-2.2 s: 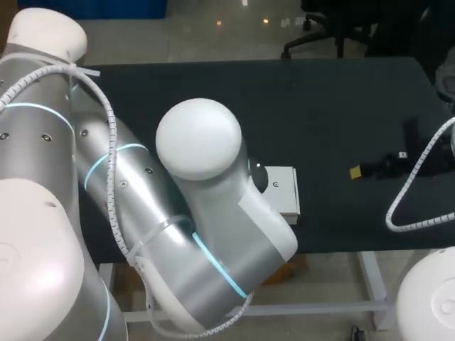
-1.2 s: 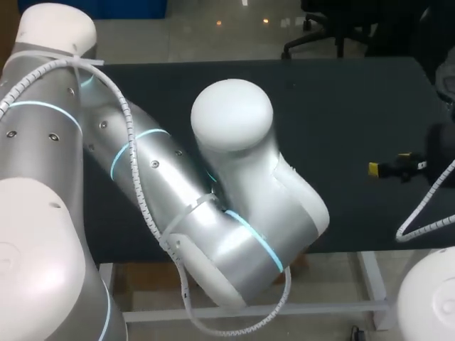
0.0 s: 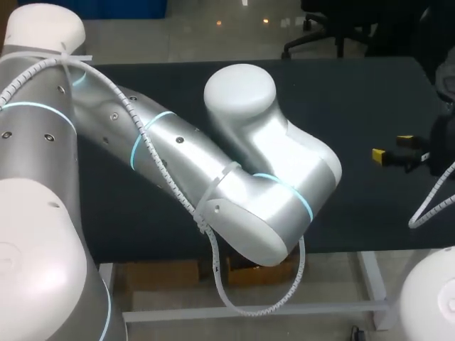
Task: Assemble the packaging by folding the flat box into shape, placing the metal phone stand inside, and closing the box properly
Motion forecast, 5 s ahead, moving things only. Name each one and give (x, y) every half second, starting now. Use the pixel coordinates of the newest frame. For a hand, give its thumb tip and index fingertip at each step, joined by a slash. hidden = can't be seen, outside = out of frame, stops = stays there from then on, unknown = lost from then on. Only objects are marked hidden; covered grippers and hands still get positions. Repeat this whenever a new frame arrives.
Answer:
white cardboard box: hidden hidden hidden (255, 195) (253, 188) (250, 178) (246, 164) (242, 151) (238, 139) (237, 128) (236, 117)
robot's left gripper: (256, 233) (256, 230) (260, 229) (259, 224) (253, 214) (251, 200) (246, 186) (241, 173) (236, 158) (233, 148) (231, 134)
robot's right gripper: (392, 147) (396, 142) (393, 126) (389, 118) (386, 114) stops

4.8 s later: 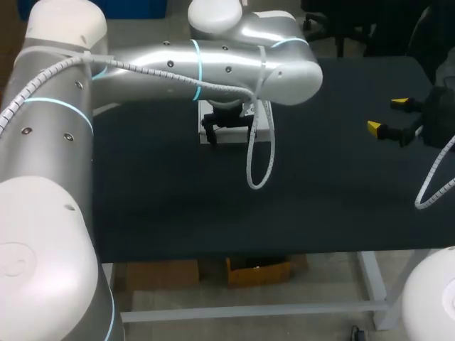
white cardboard box: (236, 120) (235, 110) (234, 101) (233, 96) stops
hand on the left: outside outside outside outside outside outside outside outside outside (274, 4)/(269, 9) (259, 26)/(253, 31)
robot's left gripper: (232, 139) (232, 127) (230, 117) (231, 110) (227, 116) (205, 129) (191, 144) (187, 145) (182, 145) (172, 143) (170, 140)

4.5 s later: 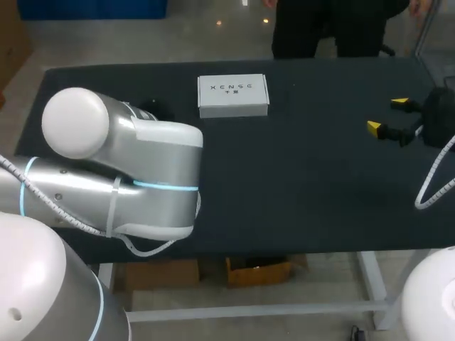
hand on the left: (274, 4)/(269, 9) (259, 26)/(253, 31) (244, 48)/(237, 53) (229, 70)/(221, 75) (229, 72)/(221, 76) (229, 75)/(221, 76) (232, 71)/(224, 73) (237, 63)/(231, 68) (245, 56)/(238, 61) (250, 52)/(244, 58) (243, 57)/(242, 65)
robot's left gripper: (172, 143) (170, 140) (178, 124) (183, 121) (180, 123) (185, 120) (186, 112) (195, 108) (193, 105) (186, 108) (186, 114)

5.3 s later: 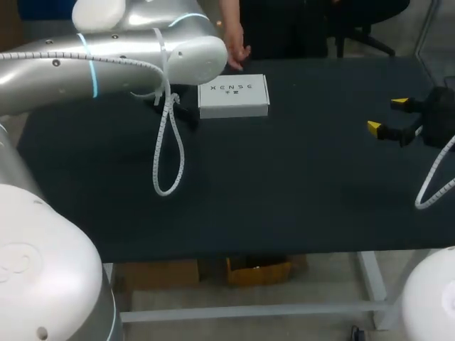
white cardboard box: (233, 96) (234, 92) (235, 87) (236, 83) (238, 84) (249, 71) hidden hidden hidden hidden hidden
hand on the left: (238, 60)/(241, 70) (236, 61)/(235, 68) (234, 62)/(229, 66) (232, 63)/(223, 65) (235, 63)/(225, 66) (246, 50)/(235, 55) outside outside outside outside outside
robot's left gripper: (181, 119) (173, 120) (164, 120) (166, 118) (165, 121) (164, 124) (161, 128) (162, 134) (162, 125) (167, 123) (172, 124)

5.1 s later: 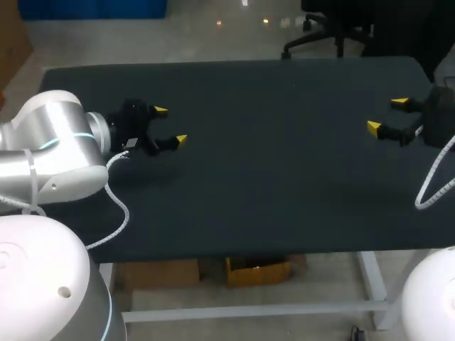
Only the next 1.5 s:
robot's left gripper: (172, 125) (172, 118) (172, 108) (172, 100)

